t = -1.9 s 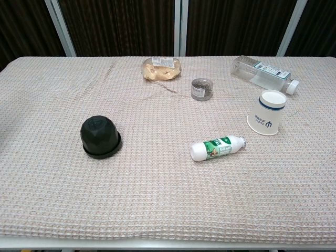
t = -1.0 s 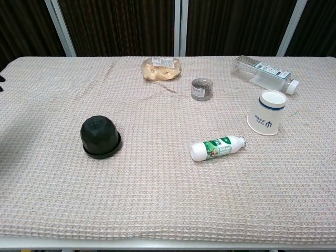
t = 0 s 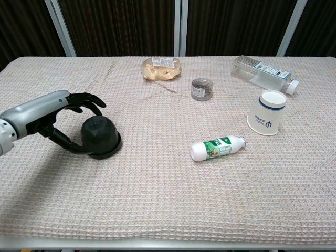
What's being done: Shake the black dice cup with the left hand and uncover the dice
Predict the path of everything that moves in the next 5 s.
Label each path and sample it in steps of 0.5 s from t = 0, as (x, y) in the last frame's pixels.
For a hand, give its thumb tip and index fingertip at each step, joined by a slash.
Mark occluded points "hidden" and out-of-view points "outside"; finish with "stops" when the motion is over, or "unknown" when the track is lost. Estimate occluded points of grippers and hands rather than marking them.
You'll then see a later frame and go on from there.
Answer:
black dice cup cover: (100, 135) (100, 135) (100, 135) (100, 135) (99, 134) (95, 108) (116, 108) (104, 89) (109, 94) (144, 101) (128, 98)
black dice cup base: (102, 144) (102, 144) (102, 144) (102, 144) (102, 143) (99, 117) (120, 118) (108, 99) (113, 104) (149, 111) (133, 108)
left robot hand: (92, 152)/(106, 106) (97, 161)/(111, 115) (99, 162)/(111, 118) (102, 160)/(115, 117) (105, 158)/(116, 117) (102, 133)/(113, 99) (120, 136)/(136, 101) (108, 116)/(121, 82) (112, 121)/(126, 87) (148, 132)/(166, 93) (131, 127)/(149, 91)

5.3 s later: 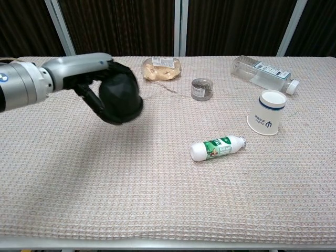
black dice cup cover: (119, 96) (102, 70) (87, 32) (97, 30) (97, 39) (97, 79) (107, 81) (77, 62) (86, 69) (89, 96) (78, 112)
black dice cup base: (123, 106) (107, 80) (90, 41) (101, 39) (101, 49) (100, 90) (111, 92) (81, 73) (90, 80) (93, 105) (82, 121)
left robot hand: (121, 123)/(138, 89) (108, 96)/(119, 63) (92, 57)/(102, 24) (103, 55)/(114, 22) (102, 66)/(115, 33) (97, 104)/(114, 72) (106, 112)/(130, 76) (81, 90)/(96, 56) (90, 98)/(106, 63) (94, 122)/(109, 90) (84, 135)/(95, 105)

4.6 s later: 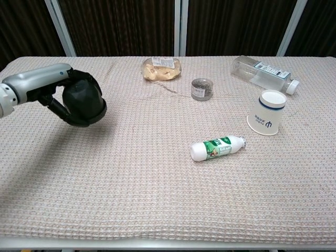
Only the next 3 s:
black dice cup cover: (83, 100) (77, 115) (78, 118) (79, 119) (72, 99) (61, 95) (60, 102)
black dice cup base: (87, 109) (80, 124) (81, 126) stops
left robot hand: (88, 125)/(101, 94) (82, 138)/(93, 108) (80, 136)/(95, 98) (84, 131)/(96, 97) (80, 109)/(89, 77) (67, 103)/(76, 68) (56, 101)/(62, 69)

